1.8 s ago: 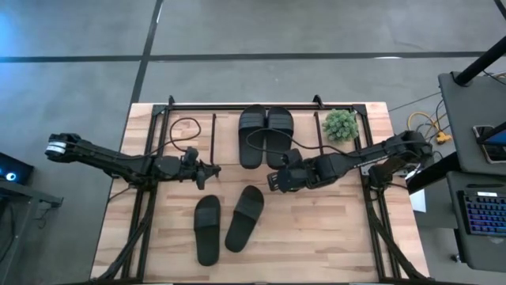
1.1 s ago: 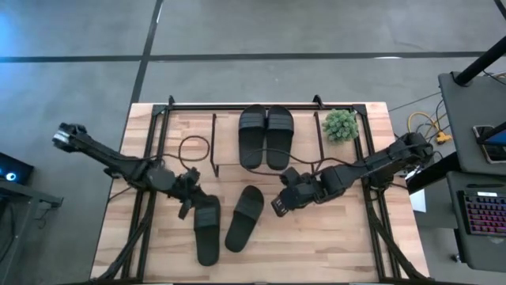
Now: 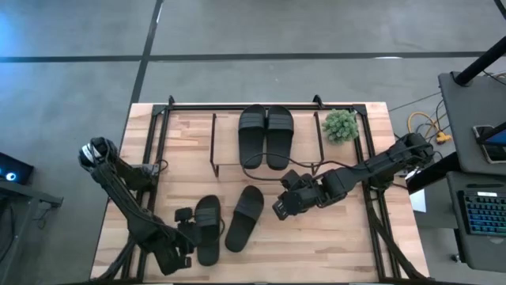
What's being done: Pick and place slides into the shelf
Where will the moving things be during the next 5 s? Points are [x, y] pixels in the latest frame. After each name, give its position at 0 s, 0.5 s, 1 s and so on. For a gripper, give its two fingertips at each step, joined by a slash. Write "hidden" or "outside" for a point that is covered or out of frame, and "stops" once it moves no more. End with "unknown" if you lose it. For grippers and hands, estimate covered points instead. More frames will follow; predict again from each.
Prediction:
black slide sandal: [207, 230] [208, 228] [210, 226] [223, 222] [236, 217] [243, 218] stops
black slide sandal: [244, 219] [244, 219] [244, 219] [253, 216] [262, 213] [267, 215] stops
robot's left gripper: [201, 237]/[201, 244] [205, 228]/[206, 237] [210, 219]/[211, 224] [222, 217]/[222, 218] [241, 204]/[241, 204] [246, 210]/[246, 210] [246, 209]/[247, 215] [237, 220]/[237, 228] [219, 238]/[218, 241] [208, 248]/[208, 248] [209, 248]/[209, 248]
robot's right gripper: [280, 198]/[280, 197] [281, 202]/[281, 202] [282, 206]/[282, 205] [283, 209]/[284, 209] [286, 215]/[287, 215] [292, 215]/[292, 215] [292, 215]/[292, 215] [289, 224]/[289, 223] [267, 246]/[268, 246] [257, 263]/[257, 263] [268, 252]/[268, 252]

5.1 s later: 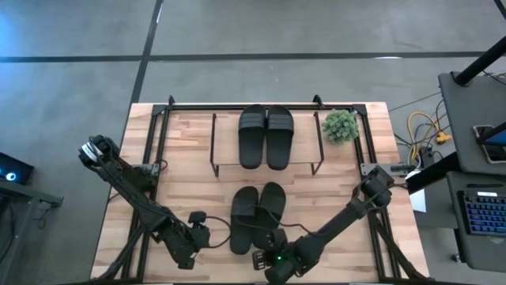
black slide sandal: [244, 219] [244, 219] [244, 219] [242, 218] [242, 216] [241, 214] [239, 210] [239, 210] [241, 209] [248, 206] [255, 204]
black slide sandal: [268, 215] [270, 210] [270, 196] [270, 192] [270, 191] [270, 191] [270, 191] [270, 191] [272, 190] [278, 187] [283, 185]
robot's left gripper: [209, 248]/[209, 248] [209, 249]/[209, 249] [209, 248]/[209, 248] [213, 246]/[213, 246] [222, 241]/[222, 241] [241, 212]/[241, 212] [233, 217]/[233, 217] [232, 212]/[232, 212] [225, 208]/[225, 208] [235, 210]/[235, 210] [242, 202]/[242, 202]
robot's right gripper: [265, 254]/[265, 254] [267, 245]/[267, 245] [269, 227]/[270, 227] [274, 234]/[274, 234] [287, 252]/[287, 252] [290, 254]/[290, 254] [295, 254]/[295, 254] stops

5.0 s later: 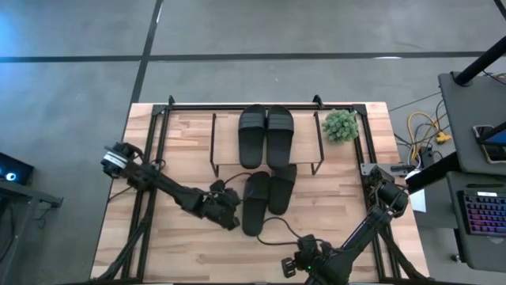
black slide sandal: [255, 203] [255, 203] [255, 203] [255, 203] [255, 203] [255, 203] [255, 203] [256, 199] [256, 190] stops
black slide sandal: [283, 184] [283, 184] [283, 184] [283, 187] [282, 192] stops
robot's left gripper: [242, 203]/[242, 203] [246, 222]/[246, 222] [247, 230]/[247, 230] [252, 241]/[252, 241] [257, 245]/[257, 245] [258, 241]/[258, 241] [256, 244]/[256, 244] [257, 231]/[257, 231] [258, 231]/[258, 231] [250, 244]/[250, 244] [249, 244]/[249, 244]
robot's right gripper: [297, 253]/[297, 253] [289, 235]/[289, 235] [284, 215]/[284, 215] [279, 212]/[279, 212] [280, 207]/[281, 207] [286, 223]/[286, 223] [282, 228]/[283, 228] [286, 236]/[287, 236] [288, 242]/[289, 241] [282, 233]/[282, 232] [282, 218]/[282, 218]

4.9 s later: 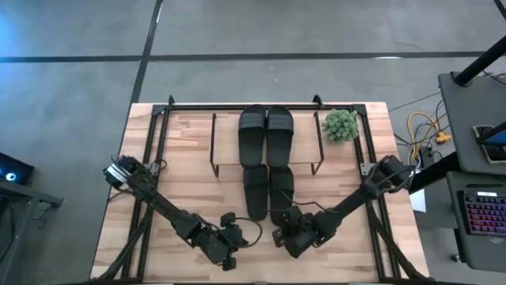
black slide sandal: [256, 189] [256, 189] [256, 189] [256, 186] [254, 177] [253, 169] stops
black slide sandal: [281, 196] [281, 187] [280, 178] [279, 173] [279, 173] [279, 173] [279, 173] [279, 173] [279, 172] [279, 170] [278, 164]
robot's left gripper: [249, 244]/[249, 244] [249, 243]/[249, 243] [251, 239]/[251, 239] [259, 223]/[259, 223] [263, 207]/[263, 207] [256, 200]/[256, 200] [252, 210]/[252, 210] [242, 236]/[242, 236] stops
robot's right gripper: [282, 225]/[282, 225] [282, 205]/[282, 204] [278, 227]/[278, 227] [287, 241]/[287, 241] [292, 240]/[292, 240] [294, 242]/[294, 242] [299, 240]/[299, 240] [291, 229]/[291, 229] [281, 210]/[282, 210] [276, 195]/[277, 195] [273, 191]/[273, 191]

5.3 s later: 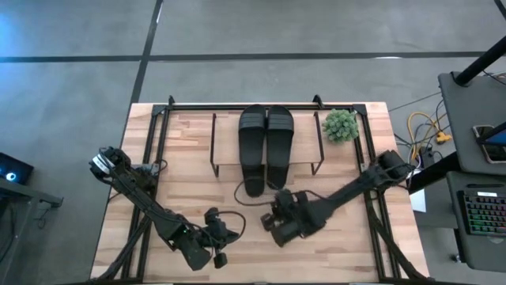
black slide sandal: [253, 167] [253, 167] [253, 167] [253, 166] [252, 161] [252, 152] stops
robot's left gripper: [238, 236]/[238, 236] [249, 223]/[249, 223] [255, 201]/[255, 201] [259, 206]/[259, 206] [259, 195]/[259, 195] [257, 178]/[257, 178] [260, 197]/[260, 197] [243, 224]/[243, 224] [234, 225]/[234, 226] stops
robot's right gripper: [272, 204]/[272, 204] [297, 220]/[297, 219] [303, 216]/[303, 216] [304, 215]/[305, 215] [305, 215]/[305, 215] [306, 215]/[306, 215] [305, 216]/[305, 215] [277, 218]/[277, 218] [276, 199]/[276, 199] [277, 186]/[277, 186] [276, 185]/[276, 185]

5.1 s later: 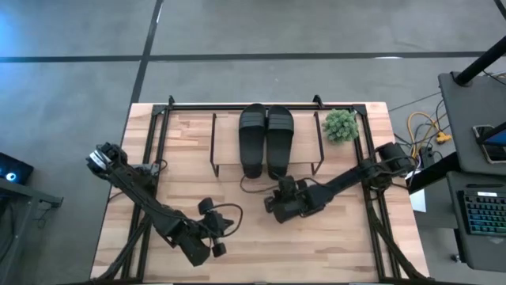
robot's left gripper: [233, 223]/[233, 223] [246, 225]/[246, 225] [254, 201]/[254, 201] [241, 166]/[241, 166] [216, 144]/[216, 144] [202, 148]/[202, 148] [184, 142]/[184, 142] [186, 147]/[186, 147] [193, 157]/[193, 157] [197, 160]/[197, 160] [198, 168]/[198, 168]
robot's right gripper: [274, 189]/[274, 189] [275, 225]/[275, 225] [280, 207]/[280, 206] [284, 165]/[284, 165] [307, 150]/[307, 149] [333, 141]/[333, 141] [348, 140]/[348, 140] [343, 141]/[343, 141] [341, 145]/[341, 145] [327, 160]/[327, 160] [323, 163]/[323, 163]

